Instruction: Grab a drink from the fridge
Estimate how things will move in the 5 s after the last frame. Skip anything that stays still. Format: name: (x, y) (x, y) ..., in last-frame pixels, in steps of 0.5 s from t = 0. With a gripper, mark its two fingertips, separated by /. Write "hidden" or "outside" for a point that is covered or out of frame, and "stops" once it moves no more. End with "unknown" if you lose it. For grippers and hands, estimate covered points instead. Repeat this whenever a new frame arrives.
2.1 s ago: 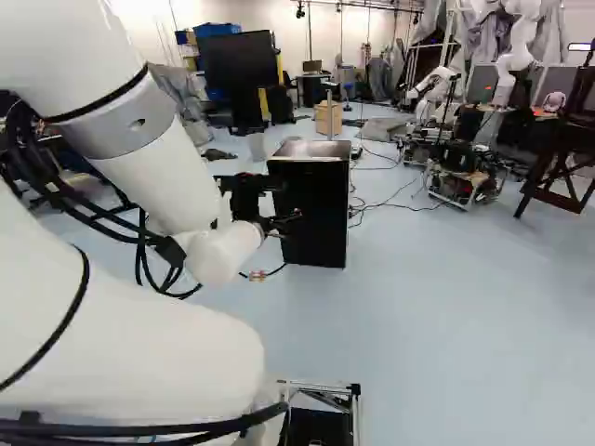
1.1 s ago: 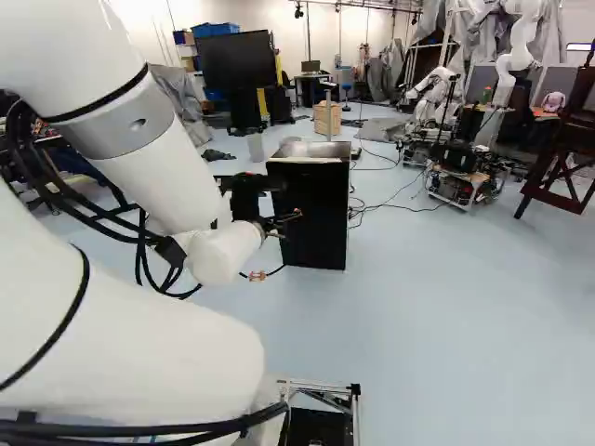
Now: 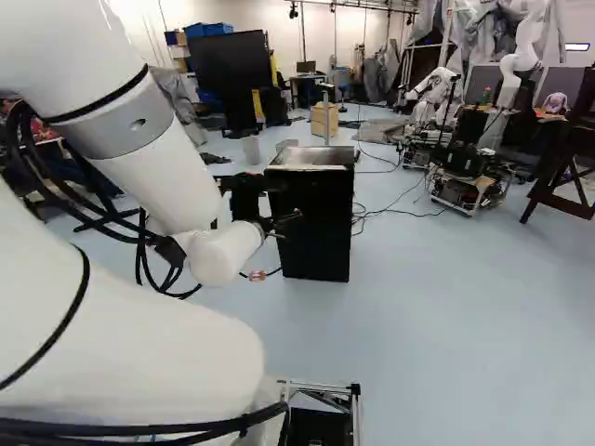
black mini fridge door: (311, 224) (312, 229) (313, 235) (317, 240) (325, 246) (333, 251) (340, 256) stops
black gripper with orange fingertips: (300, 213)/(263, 204) (300, 213)/(263, 204) (300, 213)/(263, 204) (300, 213)/(263, 204) (300, 213)/(263, 204) (300, 213)/(263, 204) (300, 213)/(263, 204) (299, 212)/(261, 203) (296, 208)/(258, 200) (289, 203)/(252, 194) (290, 204)/(254, 195)

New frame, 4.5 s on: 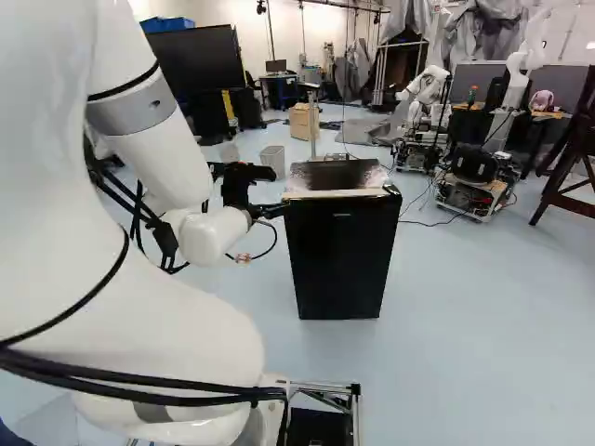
black gripper with orange fingertips: (289, 203)/(252, 194) (290, 204)/(254, 195) (291, 206)/(256, 196) (292, 209)/(259, 199) (295, 215)/(264, 203) (296, 217)/(266, 204) (294, 213)/(266, 199) (294, 213)/(268, 197) (295, 217)/(271, 201) stops

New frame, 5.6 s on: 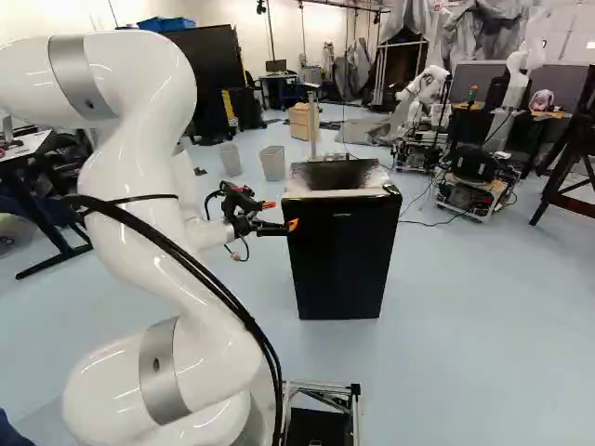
black mini fridge door: (340, 256) (340, 256) (340, 256) (340, 256) (340, 257) (341, 261) (343, 270) (346, 275) stops
black gripper with orange fingertips: (297, 220)/(275, 203) (298, 219)/(276, 203) (301, 219)/(279, 201) (303, 218)/(282, 200) (307, 221)/(285, 203) (310, 225)/(288, 207) (314, 233)/(291, 216) (319, 243)/(293, 225) (324, 250)/(296, 233) (330, 255)/(301, 236) (339, 261)/(311, 239)

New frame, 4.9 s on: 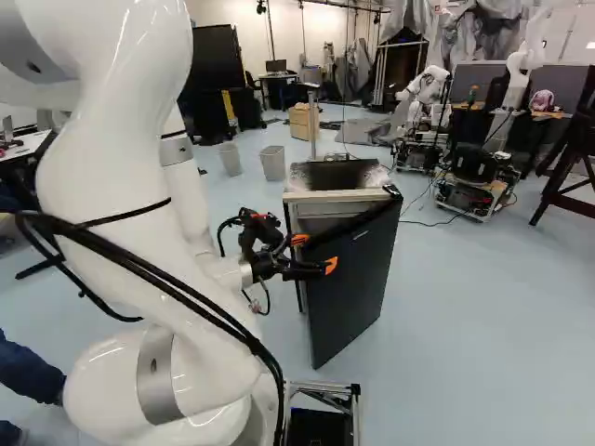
black mini fridge door: (348, 278) (351, 282) (357, 285) (361, 287) (363, 288) (364, 289) (364, 289) (367, 290) (373, 293) (377, 295) (378, 295)
black gripper with orange fingertips: (337, 259)/(309, 238) (348, 269)/(318, 244) (356, 280)/(325, 253) (360, 284)/(331, 256) (364, 288)/(337, 256) (367, 288)/(343, 254) (371, 289)/(351, 251) (377, 294)/(364, 252) (384, 301)/(377, 255) (393, 306)/(390, 258) (401, 308)/(403, 259)

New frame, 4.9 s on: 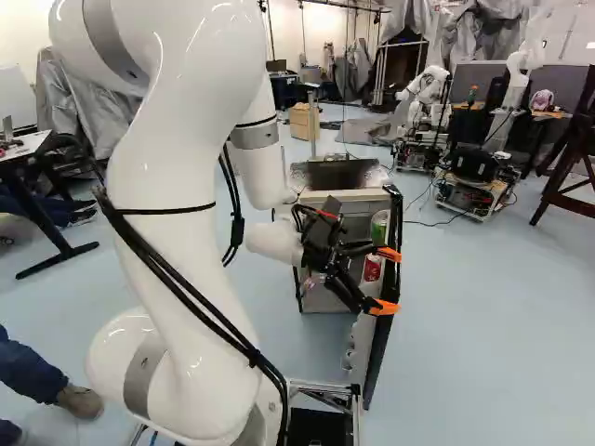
black gripper with orange fingertips: (399, 308)/(401, 259) (408, 308)/(413, 257) (402, 310)/(402, 260) (391, 303)/(383, 256) (381, 296)/(363, 253) (365, 284)/(344, 247) (352, 280)/(335, 243) (343, 282)/(336, 242) (338, 280)/(339, 240) (338, 277)/(344, 236) (342, 274)/(352, 233)

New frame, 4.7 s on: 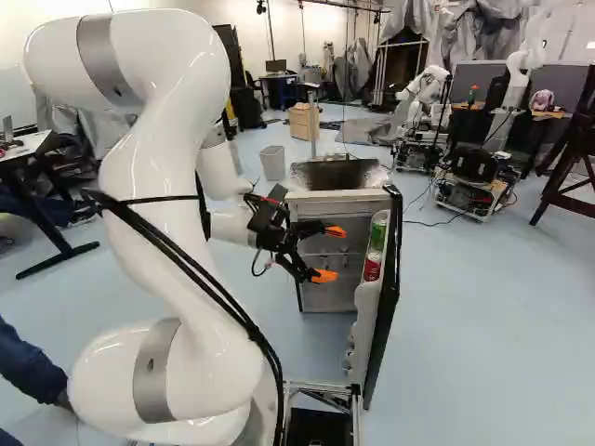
black mini fridge door: (378, 295) (378, 295) (378, 295) (378, 295) (378, 295) (378, 295) (392, 300) (404, 303) (416, 304) (426, 303) (432, 302)
black gripper with orange fingertips: (337, 276)/(346, 234) (344, 273)/(356, 232) (351, 273)/(364, 232) (357, 273)/(372, 233) (362, 273)/(379, 234) (369, 272)/(389, 233) (377, 271)/(399, 233) (384, 270)/(409, 233) (392, 269)/(419, 233) (400, 269)/(429, 233) (403, 271)/(432, 234)

